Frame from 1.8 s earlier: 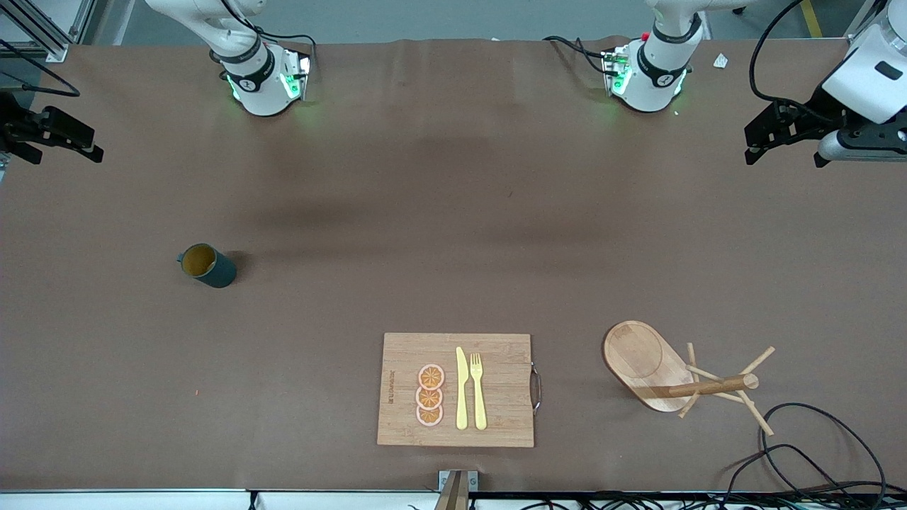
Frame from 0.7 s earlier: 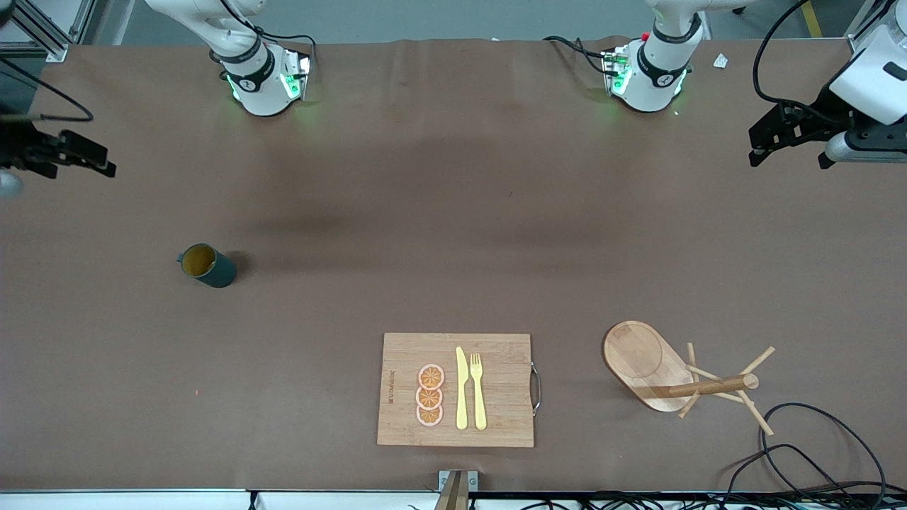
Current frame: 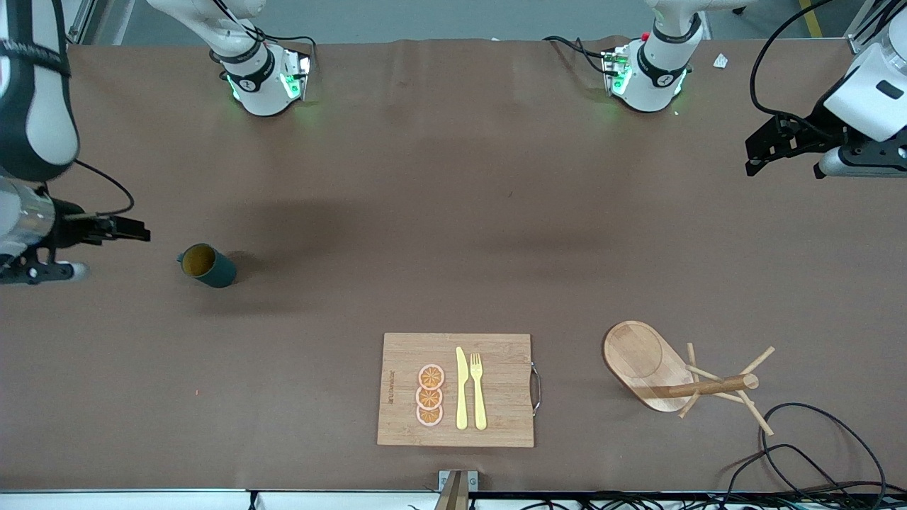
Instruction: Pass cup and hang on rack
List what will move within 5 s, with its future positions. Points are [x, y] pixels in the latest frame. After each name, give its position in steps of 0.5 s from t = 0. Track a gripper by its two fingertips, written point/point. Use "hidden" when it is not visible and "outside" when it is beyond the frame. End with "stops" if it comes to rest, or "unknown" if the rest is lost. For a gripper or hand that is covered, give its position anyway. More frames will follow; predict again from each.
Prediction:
dark teal mug: [207, 265] [207, 265] [207, 265] [207, 265] [221, 262] [251, 255] [333, 236] [407, 229] [448, 231] [458, 234] [458, 236]
robot's right gripper: [102, 241]/[146, 237] [129, 281]/[168, 265] [152, 283]/[188, 267] [173, 281]/[197, 269] [194, 273]/[196, 272] [229, 261]/[231, 260] [316, 239]/[318, 239] [393, 227]/[394, 227] [438, 232]/[439, 232] [444, 237]/[445, 237] [434, 241]/[453, 239]

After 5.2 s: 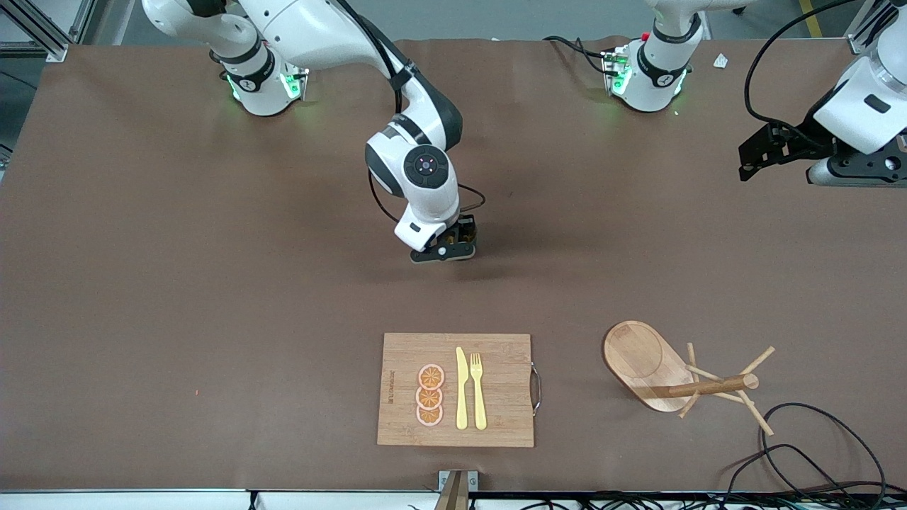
robot's left gripper: [744, 176]/[806, 178] [708, 178]/[768, 182] [642, 191]/[699, 193] [552, 192]/[604, 187] [475, 195]/[519, 182] [429, 193]/[465, 175] [420, 212]/[452, 193] [423, 229]/[451, 211] [430, 233]/[454, 216] [436, 234]/[455, 220] [442, 233]/[454, 223]
robot's right gripper: [430, 243]/[458, 239] [379, 238]/[422, 234] [249, 251]/[296, 248] [146, 240]/[197, 239] [80, 219]/[132, 219] [50, 203]/[105, 205] [41, 207]/[98, 205] [34, 201]/[93, 197] [8, 168]/[70, 165] [8, 156]/[69, 153] [20, 142]/[79, 141]

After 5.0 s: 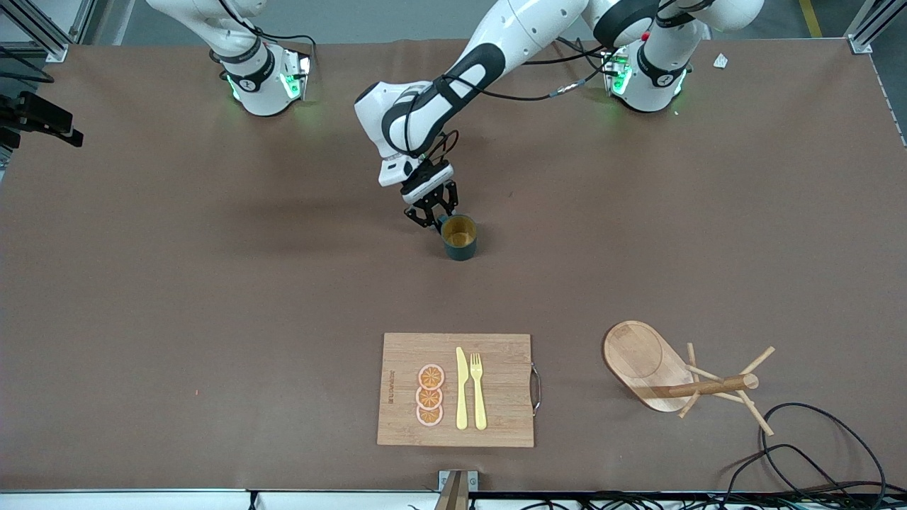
dark teal mug: [458, 237] [459, 240] [465, 244] [508, 245] [577, 258] [623, 276] [653, 304] [661, 330] [660, 344] [667, 352] [672, 357]
robot's left gripper: [442, 233]/[455, 223] [446, 231]/[453, 227] [447, 236]/[454, 230] [483, 235]/[491, 228] [551, 243]/[557, 234] [602, 262]/[607, 252] [640, 291]/[642, 280] [664, 322]/[663, 311] [663, 334]/[662, 324] [669, 341]/[667, 331] [681, 348]/[679, 338]
robot's right gripper: [20, 142]/[79, 141] [25, 142]/[83, 141] [37, 143]/[94, 140] [51, 144]/[108, 139] [48, 146]/[106, 141] [43, 150]/[101, 145] stops

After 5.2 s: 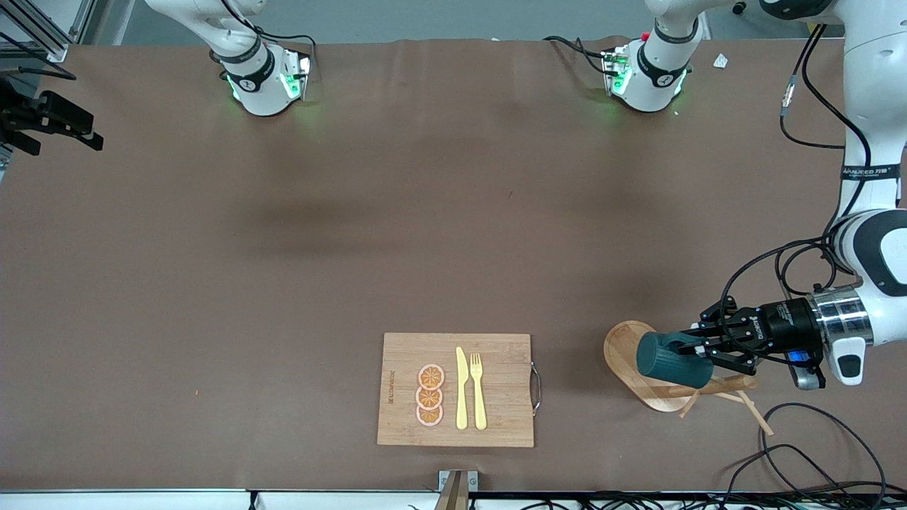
dark teal mug: [675, 358] [679, 361] [686, 364] [691, 366] [693, 366] [694, 366] [689, 374] stops
robot's left gripper: [680, 350]/[678, 340] [688, 353]/[685, 343] [692, 356]/[689, 346] [699, 357]/[696, 347] [702, 358]/[698, 348] [701, 358]/[698, 348] [712, 373]/[699, 334] [730, 369]/[714, 324] [704, 338]/[711, 300] [687, 281]/[725, 256] [716, 247]/[774, 236]

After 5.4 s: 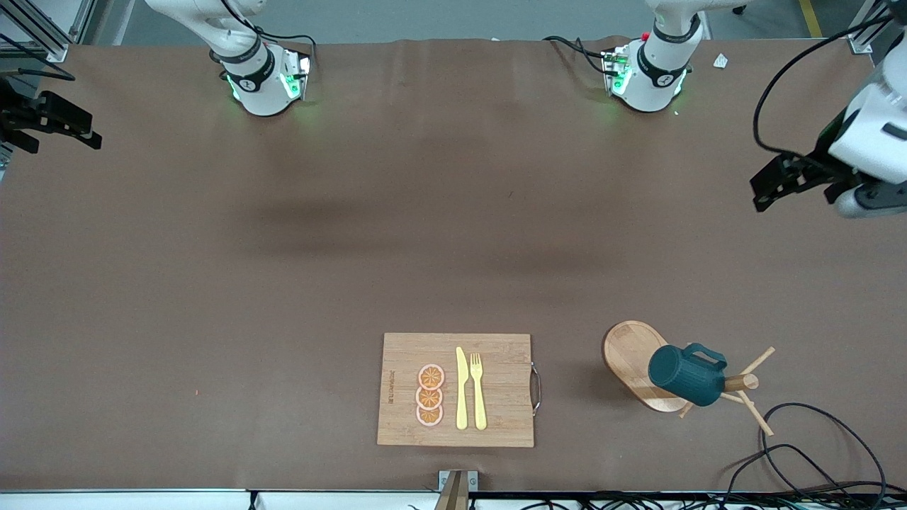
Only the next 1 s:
robot's left gripper: [760, 205]/[826, 198] [766, 163]/[831, 160] [756, 158]/[820, 157]

